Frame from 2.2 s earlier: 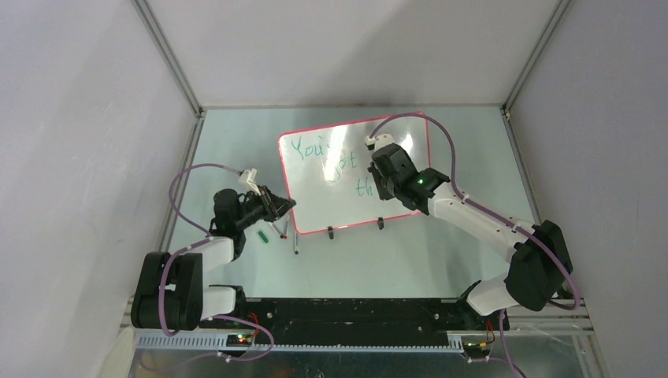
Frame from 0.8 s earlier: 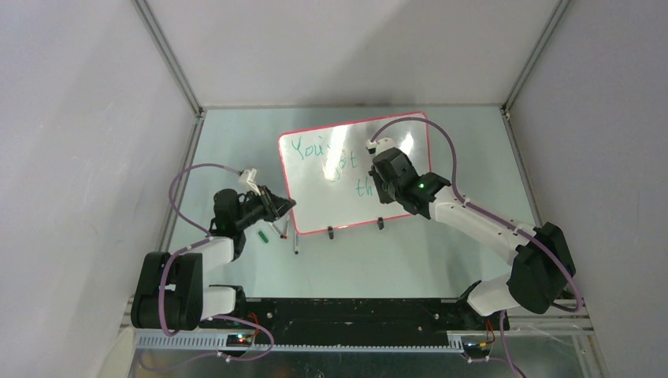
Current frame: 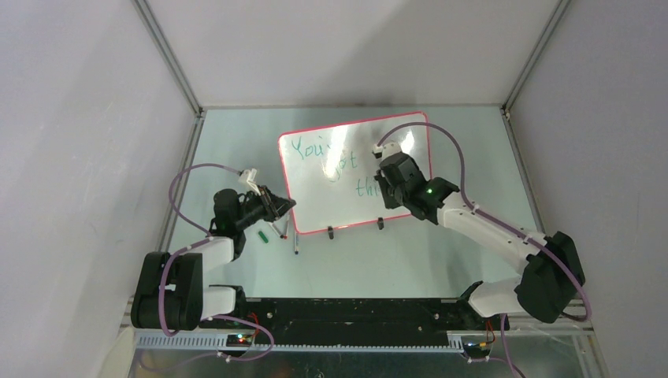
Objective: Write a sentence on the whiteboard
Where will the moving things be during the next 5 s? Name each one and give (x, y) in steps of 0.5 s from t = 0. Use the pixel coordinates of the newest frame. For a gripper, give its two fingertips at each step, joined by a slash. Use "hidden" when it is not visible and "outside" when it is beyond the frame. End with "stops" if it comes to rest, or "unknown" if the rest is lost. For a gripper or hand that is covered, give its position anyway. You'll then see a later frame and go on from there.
white marker with green tip: (381, 182) (386, 178) (386, 176) (384, 176) (380, 179) (382, 181) (380, 184) (381, 186) (388, 193) (388, 190) (390, 188)
robot's left gripper: (292, 201)/(293, 201) (292, 201)/(293, 201) (292, 201)/(293, 201) (292, 200)/(293, 201) (292, 200)/(293, 201) (292, 200)/(293, 201) (292, 200)/(293, 201) (279, 199)/(296, 200) (235, 208)/(252, 193) (233, 237)/(245, 220) (247, 243)/(260, 227)

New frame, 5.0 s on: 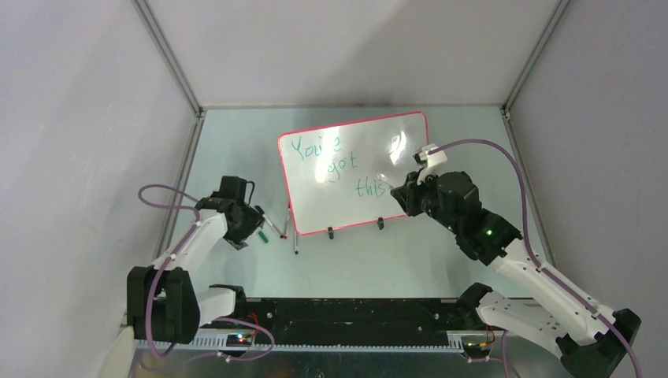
white marker with green tip: (390, 188) (391, 187) (377, 192) (335, 203) (306, 208) (299, 204) (298, 202) (297, 201) (294, 198) stops
green marker cap: (263, 237) (264, 237) (262, 227) (269, 197) (268, 186) stops
robot's left gripper: (246, 243)/(259, 228) (254, 241)/(264, 230) (256, 233)/(256, 233) (264, 194)/(264, 194) (264, 182)/(264, 182) stops
robot's right gripper: (394, 190)/(395, 189) (395, 189)/(396, 188) (389, 192)/(390, 191) (339, 204)/(340, 203) (307, 209)/(308, 208) (300, 204)/(301, 203) (300, 201)/(302, 200) (299, 201)/(300, 200) stops

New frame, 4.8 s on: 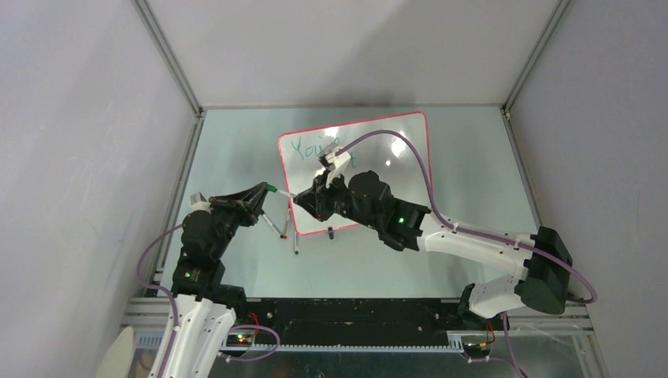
white marker with green tip: (290, 195) (289, 196) (281, 197) (279, 201) (283, 208) (287, 222) (279, 237) (268, 236) (270, 232) stops
green marker cap: (270, 188) (270, 188) (264, 187) (263, 190) (268, 199) (271, 213) (264, 226) (254, 225) (257, 222) stops
robot's left gripper: (266, 184)/(266, 184) (267, 185)/(267, 185) (260, 184)/(260, 184) (262, 191)/(262, 191) (266, 199)/(266, 199) (277, 209)/(277, 209) (255, 221)/(255, 221) (241, 221)/(241, 220) (236, 225)/(249, 209) (209, 202)/(231, 181) (197, 197)/(223, 182)
robot's right gripper: (296, 197)/(297, 196) (293, 197)/(294, 196) (275, 192)/(277, 191) (274, 198)/(276, 197) (277, 203)/(278, 202) (276, 211)/(297, 194) (309, 202)/(330, 187) (379, 196)/(402, 190) (435, 193)/(460, 199) (452, 204)/(479, 210) (445, 183)/(472, 187)

